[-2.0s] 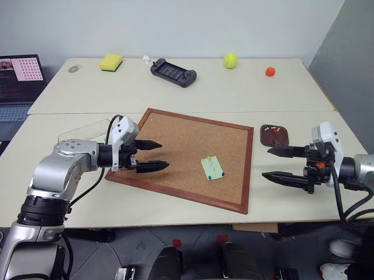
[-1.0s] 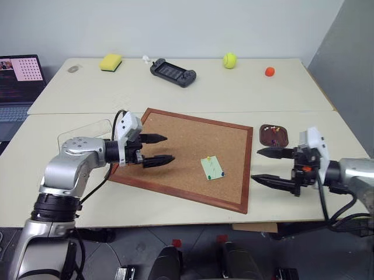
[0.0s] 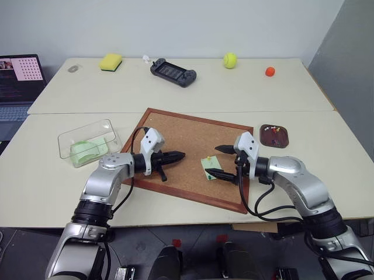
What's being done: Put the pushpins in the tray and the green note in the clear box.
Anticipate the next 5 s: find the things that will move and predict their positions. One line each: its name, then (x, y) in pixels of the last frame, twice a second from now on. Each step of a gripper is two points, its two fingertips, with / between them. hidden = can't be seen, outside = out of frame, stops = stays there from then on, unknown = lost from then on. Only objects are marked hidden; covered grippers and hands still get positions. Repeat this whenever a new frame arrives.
yellow pushpin: (209, 158) (209, 158) (209, 158) hidden hidden hidden hidden (265, 132) hidden (265, 132) (265, 132)
left gripper: (185, 153)/(185, 155) (186, 159)/(186, 160) stops
right gripper: (214, 148)/(205, 170) (208, 148)/(199, 165) (203, 155)/(200, 160) (202, 153)/(202, 155) (210, 139)/(209, 141) (268, 120)/(266, 122) (269, 128)/(267, 130) (278, 125)/(265, 131) (281, 119)/(262, 127) (244, 150)/(236, 173) (222, 166)/(219, 180)

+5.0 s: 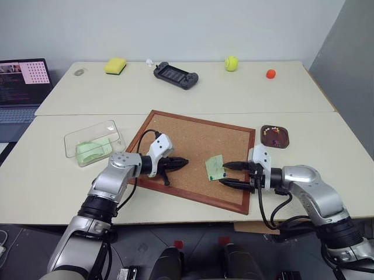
blue pushpin: (224, 174) hidden (223, 174) hidden hidden hidden hidden hidden hidden (270, 138) (270, 138)
right gripper: (222, 166)/(219, 180) (219, 170)/(218, 171) (220, 169)/(217, 179) (219, 170)/(218, 176) (219, 171)/(218, 174) (232, 154)/(232, 156) (257, 139)/(255, 141) (273, 128)/(268, 132) (277, 123)/(262, 132) (251, 146)/(240, 166) (215, 164)/(210, 190)

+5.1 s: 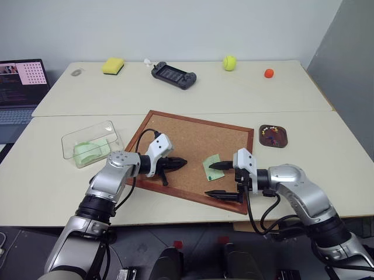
green pushpin: (210, 178) (210, 178) (210, 178) hidden hidden (211, 155) (207, 154) (201, 154) (199, 153) hidden hidden
green paper note: (213, 167) (212, 168) (212, 167) (214, 162) (216, 154) (217, 143) (213, 141) (205, 140) (202, 139) (200, 143) (204, 148)
left gripper: (187, 161)/(187, 163) (187, 161)/(187, 163) (186, 161)/(186, 163) (186, 158)/(187, 161) (186, 155)/(188, 159) (189, 137)/(193, 141) (203, 140)/(207, 143) (209, 140)/(212, 142) (206, 140)/(208, 141) (203, 144)/(204, 145) (208, 147)/(209, 148)
right gripper: (209, 167)/(205, 192) (205, 171)/(202, 189) (205, 175)/(203, 179) (205, 170)/(204, 172) (206, 163)/(206, 165) (207, 153)/(206, 155) (202, 152)/(202, 154) (195, 151)/(195, 155) (193, 150)/(193, 153) (193, 144)/(193, 147) (214, 133)/(213, 135)

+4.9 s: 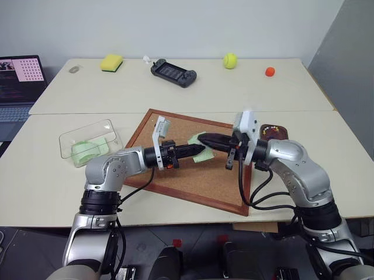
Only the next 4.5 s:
green paper note: (201, 147) (217, 150) (224, 153) (219, 154) (220, 154) (220, 153) (203, 141) (137, 120) (80, 127) (87, 143)
left gripper: (205, 146)/(206, 148) (220, 149)/(221, 151) (228, 151)/(228, 153) (223, 152)/(224, 154) (223, 152)/(224, 153) (224, 151)/(224, 153) (206, 138)/(207, 140) (138, 116)/(139, 118) (77, 119)/(79, 119) (81, 129)/(84, 130)
right gripper: (198, 136)/(198, 138) (263, 123)/(262, 125) (273, 120)/(271, 122) (271, 128)/(268, 130) (274, 128)/(268, 131) (280, 123)/(265, 129) (270, 121)/(254, 132) (235, 120)/(224, 143) (210, 119)/(202, 147) (209, 123)/(200, 148)

